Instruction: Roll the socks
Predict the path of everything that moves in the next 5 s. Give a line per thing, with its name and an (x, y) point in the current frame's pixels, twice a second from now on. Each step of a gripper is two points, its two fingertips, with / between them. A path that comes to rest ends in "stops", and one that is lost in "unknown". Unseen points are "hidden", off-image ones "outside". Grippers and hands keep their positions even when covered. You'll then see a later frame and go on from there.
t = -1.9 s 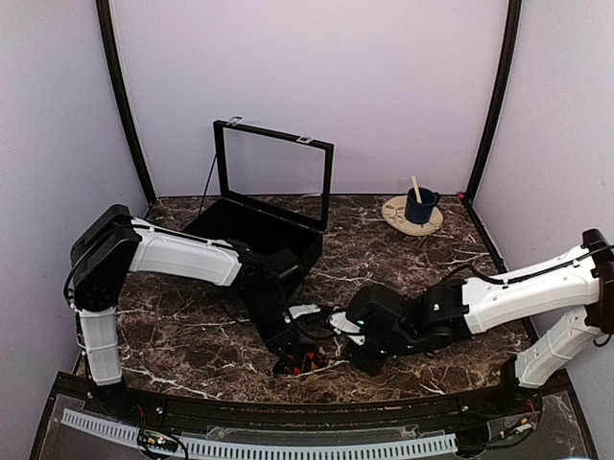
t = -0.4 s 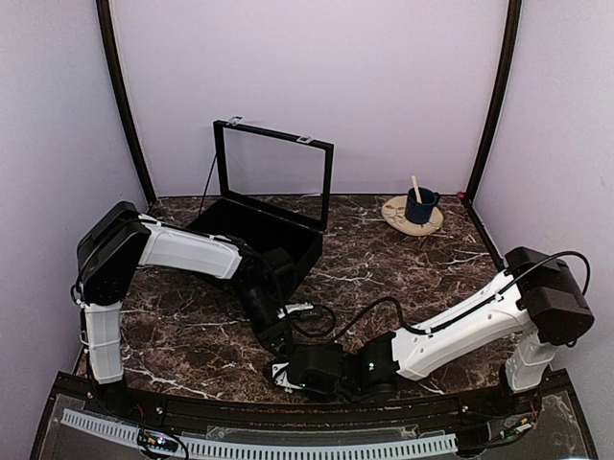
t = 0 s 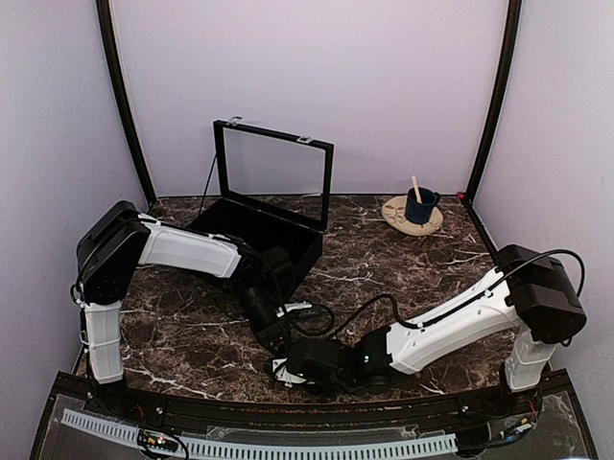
left gripper: (284, 363)/(294, 359) (283, 362)/(293, 358) (283, 359)/(293, 356) (275, 355)/(283, 351) (266, 351)/(272, 345) (257, 347)/(262, 340) (287, 365)/(286, 355) (312, 380)/(308, 368) (316, 383)/(313, 369) (319, 384)/(317, 370) (321, 385)/(319, 370)
right gripper: (281, 375)/(286, 360) (281, 373)/(287, 358) (288, 374)/(293, 360) (293, 373)/(300, 366) (298, 373)/(307, 372) (303, 373)/(314, 377) (306, 374)/(316, 379) stops

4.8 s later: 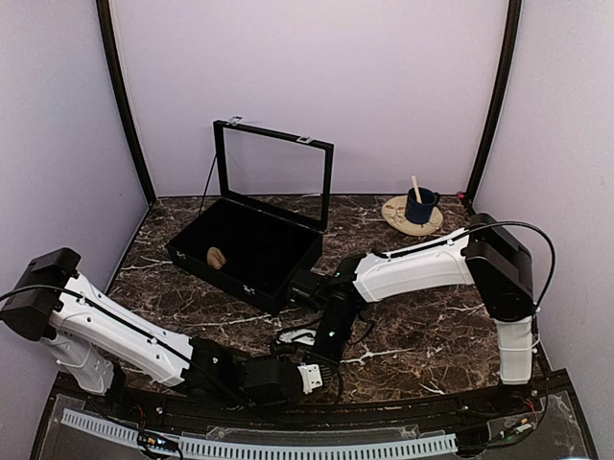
black, red and orange argyle sock: hidden hidden hidden hidden hidden (313, 374) (308, 366) (293, 315) hidden hidden hidden
left gripper: (320, 384)/(319, 370) (321, 385)/(319, 371) (322, 385)/(320, 371) (323, 385)/(322, 370) (321, 385)/(323, 369) (317, 385)/(323, 370) (309, 378)/(318, 360) (289, 327)/(300, 309) (241, 266)/(253, 259) (228, 263)/(240, 260) (229, 270)/(240, 266)
right gripper: (310, 375)/(320, 379) (310, 375)/(320, 379) (312, 375)/(322, 379) (316, 373)/(327, 377) (321, 369)/(331, 373) (325, 363)/(334, 369) (332, 356)/(341, 361) (340, 338)/(348, 341) (340, 327)/(348, 330) (337, 321)/(345, 325) (337, 322)/(344, 326)

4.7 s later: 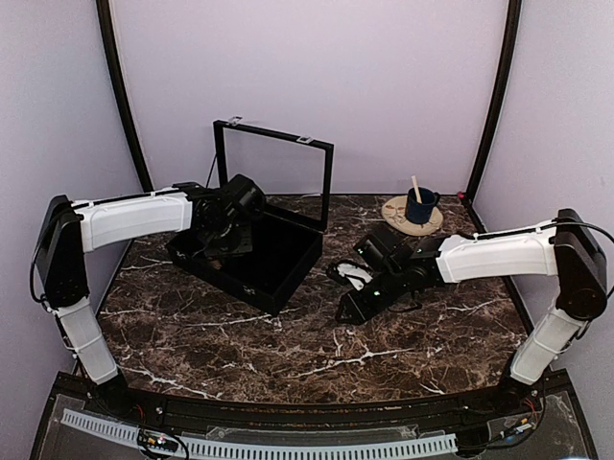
left gripper: (230, 267)/(242, 264) (228, 271)/(240, 267) (226, 275)/(238, 271) (224, 278)/(236, 274) (224, 277)/(236, 272) (224, 276)/(236, 271) (225, 276)/(236, 271) (225, 276)/(236, 271) (223, 277)/(234, 272) (220, 277)/(232, 273) (218, 274)/(230, 269)
right gripper: (336, 320)/(343, 324) (337, 323)/(345, 327) (339, 326)/(346, 329) (339, 328)/(346, 331) (334, 327)/(342, 330) (331, 326)/(338, 330) (330, 327)/(338, 331) (330, 326)/(337, 330) (327, 325)/(335, 329) (325, 324)/(333, 328) (322, 323)/(330, 327)

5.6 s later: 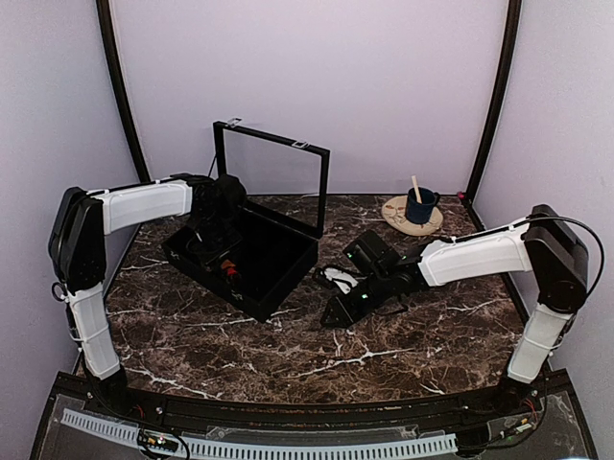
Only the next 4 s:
left gripper: (214, 265)/(226, 260) (214, 261)/(226, 255) (216, 267)/(229, 261) (221, 276)/(233, 271) (219, 269)/(231, 264) (207, 250)/(221, 244) (182, 245)/(187, 234) (170, 255)/(172, 241) (165, 264)/(167, 249)
right gripper: (321, 323)/(329, 327) (321, 323)/(329, 327) (321, 324)/(329, 328) (321, 327)/(329, 331) (319, 326)/(327, 329) (319, 318)/(327, 321) (363, 270)/(369, 273) (418, 256)/(424, 262) (456, 254)/(461, 264)

